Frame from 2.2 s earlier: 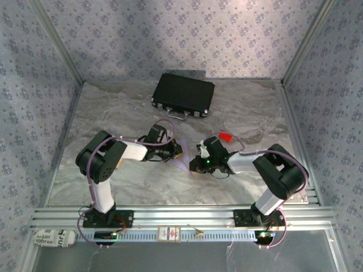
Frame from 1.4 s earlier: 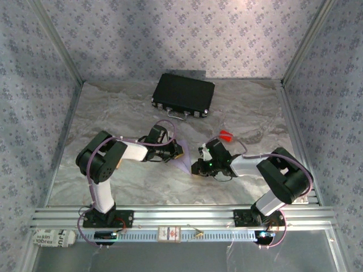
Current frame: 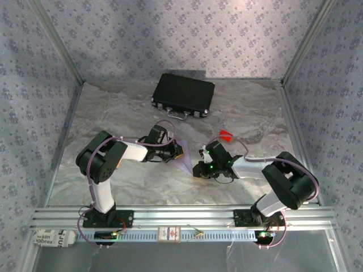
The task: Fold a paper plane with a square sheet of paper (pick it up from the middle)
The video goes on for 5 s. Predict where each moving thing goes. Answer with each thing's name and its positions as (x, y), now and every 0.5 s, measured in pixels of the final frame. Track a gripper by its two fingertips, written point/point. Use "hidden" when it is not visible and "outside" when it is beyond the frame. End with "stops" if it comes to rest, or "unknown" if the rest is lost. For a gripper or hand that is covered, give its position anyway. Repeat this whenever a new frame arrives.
robot's right gripper: (193, 174)/(194, 174) (193, 175)/(194, 175) (194, 176)/(195, 176) (190, 163)/(191, 163) (182, 166)/(183, 166) (185, 170)/(185, 170) (187, 172)/(188, 172) (192, 178)/(193, 178) (185, 162)/(185, 162) (184, 164)/(185, 164) (186, 168)/(187, 168)

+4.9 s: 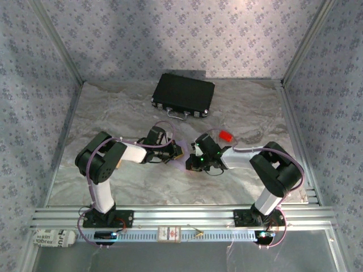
robot's left gripper: (183, 154)/(183, 154) (181, 154)/(181, 154) (184, 161)/(184, 161) (184, 161)/(184, 161) (184, 161)/(184, 161) (183, 160)/(183, 160) (180, 155)/(180, 155) (177, 150)/(177, 150) (172, 145)/(172, 145) (167, 140)/(167, 140) (165, 133)/(166, 133)

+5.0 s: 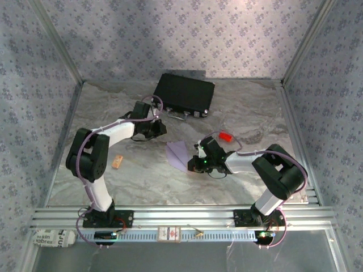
robot's left gripper: (165, 133)/(166, 133) (179, 150)/(180, 150) (179, 151)/(180, 151) (179, 152)/(180, 151) (179, 152)/(180, 151) (179, 151)/(180, 151) (181, 150)/(183, 149) (185, 163)/(186, 163) stops
robot's right gripper: (188, 168)/(188, 168) (189, 169)/(189, 169) (195, 164)/(195, 164) (182, 163)/(182, 163) (187, 170)/(188, 170) (191, 173)/(191, 173) (190, 173)/(191, 173) (190, 173)/(191, 173) (194, 177)/(194, 177) (198, 170)/(198, 170) (192, 171)/(192, 171)

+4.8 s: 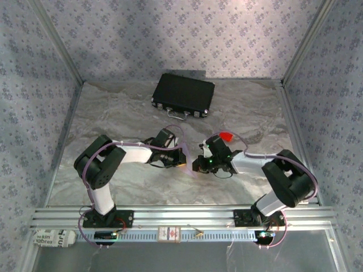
robot's left gripper: (185, 163)/(186, 163) (186, 161)/(186, 161) (191, 165)/(191, 165) (189, 165)/(189, 165) (181, 157)/(181, 157) (175, 149)/(175, 149) (170, 145)/(170, 145) (165, 143)/(166, 142) (175, 144)/(176, 144) (182, 155)/(182, 154) (181, 155)/(182, 155)
robot's right gripper: (192, 169)/(192, 169) (192, 171)/(192, 171) (192, 171)/(192, 171) (192, 171)/(193, 171) (193, 171)/(193, 171) (194, 171)/(194, 171) (195, 171)/(195, 171) (196, 171)/(196, 171) (196, 171)/(196, 171) (196, 171)/(196, 171) (200, 168)/(202, 169)

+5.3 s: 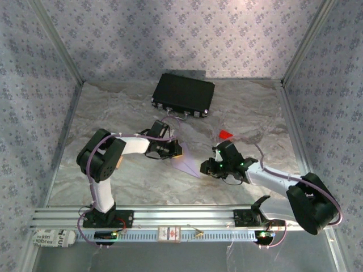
lavender paper sheet: (183, 159) (183, 159) (183, 159) (183, 158) (183, 158) (190, 148) (197, 140) (203, 140) (208, 143) (206, 150) (203, 154)
robot's left gripper: (181, 155)/(182, 154) (181, 154)/(182, 154) (181, 154)/(182, 154) (181, 154)/(182, 154) (179, 152)/(184, 150) (173, 138)/(179, 136) (167, 140)/(174, 138) (159, 137)/(167, 134) (154, 138)/(162, 135) (151, 139)/(159, 135) (152, 139)/(159, 136)
robot's right gripper: (200, 170)/(204, 171) (199, 174)/(202, 176) (196, 173)/(200, 175) (195, 171)/(198, 172) (196, 170)/(197, 170) (202, 161)/(202, 161) (208, 158)/(209, 157) (218, 156)/(218, 156) (219, 159)/(220, 158) (207, 169)/(209, 166) (195, 170)/(201, 166)

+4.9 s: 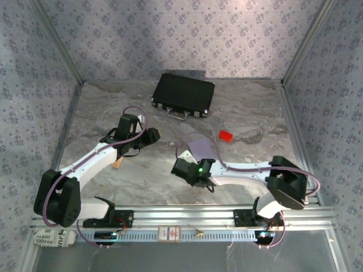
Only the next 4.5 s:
lavender paper sheet: (203, 154) (202, 154) (202, 154) (197, 154) (186, 155) stops
robot's left gripper: (151, 139)/(159, 136) (156, 141)/(161, 137) (158, 144)/(163, 140) (158, 143)/(163, 140) (160, 144)/(164, 141) (179, 146)/(182, 145) (182, 150)/(184, 149) stops
robot's right gripper: (193, 172)/(198, 168) (206, 164)/(208, 164) (203, 167)/(204, 167) (194, 164)/(196, 165) (183, 162)/(185, 163) (199, 149)/(200, 150) (198, 154)/(200, 156) (196, 156)/(200, 159) stops

